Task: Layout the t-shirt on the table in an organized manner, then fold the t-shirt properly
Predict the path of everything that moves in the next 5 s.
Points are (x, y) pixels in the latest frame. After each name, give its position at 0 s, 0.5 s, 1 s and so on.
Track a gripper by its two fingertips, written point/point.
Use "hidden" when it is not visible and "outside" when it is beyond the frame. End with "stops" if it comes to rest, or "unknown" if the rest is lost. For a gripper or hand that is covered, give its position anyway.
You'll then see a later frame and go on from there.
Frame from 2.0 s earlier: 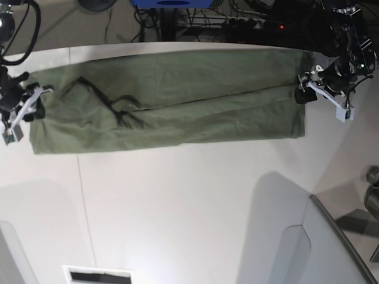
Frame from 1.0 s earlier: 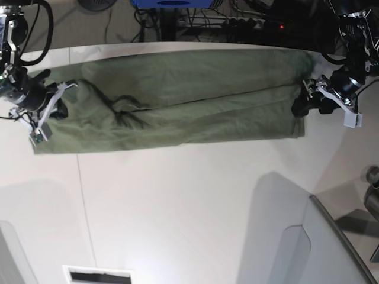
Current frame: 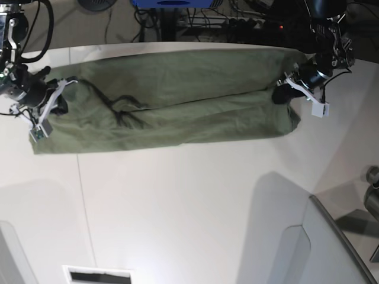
green t-shirt: (168, 99) (177, 106) (169, 108) (162, 108) stops
robot's left gripper: (278, 99)/(277, 100) (317, 129)/(315, 129) (254, 127)/(252, 127) (206, 122)/(204, 121) (198, 126)/(196, 126) (193, 127)/(191, 126) (190, 127)/(171, 121) (153, 124)/(134, 112) (199, 118)/(199, 118) (194, 86)/(194, 86) (158, 83)/(158, 83)

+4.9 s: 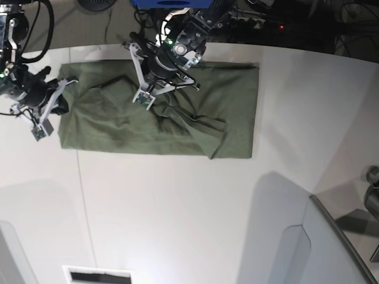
robot's left gripper: (150, 80)/(150, 80) (241, 117)/(241, 117) (230, 125)/(230, 125) (203, 134)/(203, 134) (148, 153)/(148, 153) (241, 146)/(241, 146) (325, 98)/(325, 98) (323, 86)/(322, 86) (322, 87)/(322, 87) (333, 75)/(333, 75) (333, 75)/(333, 75)
robot's right gripper: (72, 113)/(72, 113) (72, 113)/(72, 113) (72, 113)/(72, 113) (71, 113)/(71, 113) (72, 110)/(72, 110) (139, 95)/(139, 95) (212, 100)/(212, 100) (195, 116)/(195, 116) (144, 114)/(144, 114) (178, 93)/(166, 100) (174, 84)/(174, 84)

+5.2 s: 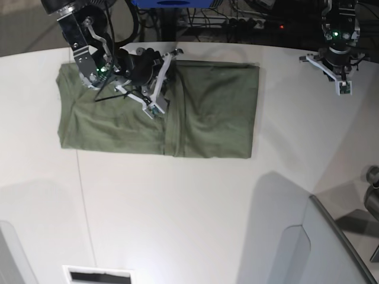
robot's left gripper: (333, 79)/(333, 79) (334, 80)/(334, 80) (333, 80)/(332, 80) (266, 114)/(265, 114) (256, 91)/(256, 91) (256, 89)/(256, 89) (261, 88)/(261, 88) (261, 88)/(261, 88) (260, 115)/(260, 115) (258, 109)/(258, 109) (308, 102)/(308, 102)
robot's right gripper: (178, 77)/(177, 77) (176, 68)/(175, 69) (178, 82)/(167, 87) (170, 132)/(170, 132) (179, 145)/(167, 150) (178, 141)/(163, 146) (169, 141)/(169, 142) (158, 140)/(155, 141) (172, 135)/(172, 135) (159, 104)/(159, 104) (77, 134)/(74, 133)

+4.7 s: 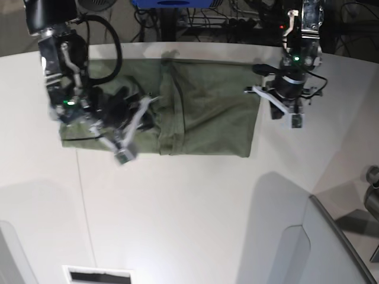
green t-shirt: (160, 106) (160, 106) (160, 106) (160, 106) (160, 106) (160, 106) (161, 106) (162, 106) (159, 106) (147, 106) (153, 105)
robot's left gripper: (275, 117)/(275, 117) (309, 98)/(309, 98) (309, 98)/(309, 98) (309, 97)/(309, 97) (309, 95)/(309, 95) (309, 92)/(309, 92) (309, 92)/(308, 92) (309, 93)/(309, 93) (308, 91)/(308, 91) (326, 76)/(326, 76) (325, 72)/(325, 72)
robot's right gripper: (156, 126)/(155, 126) (60, 151)/(46, 146) (49, 129)/(32, 122) (38, 138)/(25, 128) (60, 115)/(45, 98) (87, 113)/(71, 99) (93, 111)/(77, 99) (110, 110)/(92, 101) (100, 109)/(99, 109) (64, 109)/(63, 108) (117, 113)/(116, 113)

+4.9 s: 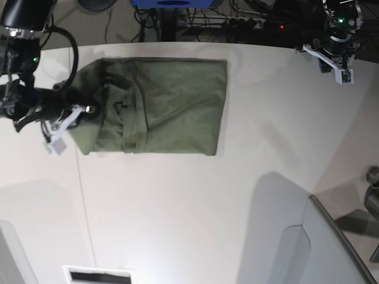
green t-shirt: (150, 105) (163, 105) (175, 105) (176, 105) (176, 105) (178, 104) stops
robot's right gripper: (101, 116)/(100, 115) (175, 117)/(173, 117) (192, 108)/(190, 108) (192, 109)/(191, 108) (205, 108)/(186, 106) (249, 94)/(230, 98) (222, 118)/(211, 120) (170, 105)/(170, 105) (163, 97)/(163, 97) (196, 121)/(196, 121) (232, 143)/(232, 143)

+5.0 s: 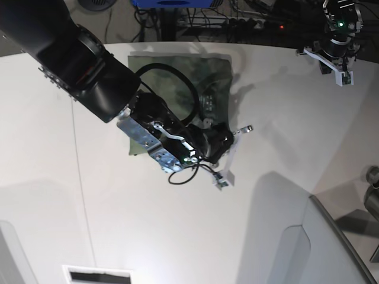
green t-shirt: (180, 104) (181, 104) (175, 104) (175, 104) (172, 104) (173, 104) (173, 104) (172, 105) (172, 102) (195, 97) (204, 103)
robot's left gripper: (326, 72)/(326, 72) (321, 71)/(321, 71) (309, 74)/(308, 74) (309, 75)/(308, 75) (293, 82)/(293, 82) (272, 113)/(253, 112) (246, 111)/(231, 111) (212, 113)/(198, 115) (201, 126)/(199, 126) (227, 126)/(224, 125) (206, 141)/(204, 139)
robot's right gripper: (232, 143)/(232, 143) (170, 151)/(169, 151) (146, 146)/(146, 146) (140, 119)/(140, 119) (140, 120)/(140, 120) (106, 110)/(106, 110) (101, 108)/(101, 108) (101, 108)/(101, 108) (101, 105)/(101, 105) (101, 106)/(101, 106) (113, 106)/(112, 106)

